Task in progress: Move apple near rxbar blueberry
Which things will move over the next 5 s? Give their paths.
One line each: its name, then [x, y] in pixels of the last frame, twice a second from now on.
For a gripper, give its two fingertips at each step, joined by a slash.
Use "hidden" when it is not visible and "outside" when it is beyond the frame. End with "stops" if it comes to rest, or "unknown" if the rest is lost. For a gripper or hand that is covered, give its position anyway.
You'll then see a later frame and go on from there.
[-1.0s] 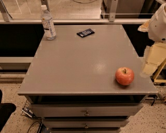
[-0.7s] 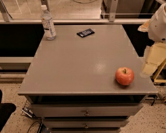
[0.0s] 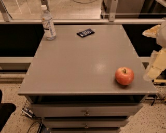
red apple: [125, 76] [125, 76] [125, 76] [125, 76] [125, 76] [125, 76] [125, 76] [125, 76] [124, 75] [124, 73] [123, 70]
robot gripper: [146, 79]/[143, 34] [147, 84]/[148, 40] [145, 88]/[148, 45] [142, 91]/[147, 49] [139, 92]/[144, 51] [132, 92]/[137, 54] [126, 92]/[130, 59] [122, 89]/[125, 64] [120, 84]/[122, 68] [119, 82]/[121, 66] [119, 78]/[121, 63]

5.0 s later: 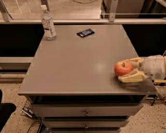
red apple: [123, 70] [122, 53] [118, 40] [113, 34] [106, 31] [103, 32] [102, 33] [101, 33] stops
robot gripper: [119, 78]/[121, 63] [117, 60]/[120, 47] [114, 46]/[117, 34] [108, 39]/[112, 29] [101, 37]/[106, 27] [98, 37]/[103, 28] [97, 37]/[102, 28] [96, 37]/[101, 28] [95, 43]/[107, 26] [101, 38]/[113, 20] [106, 32]/[119, 15]

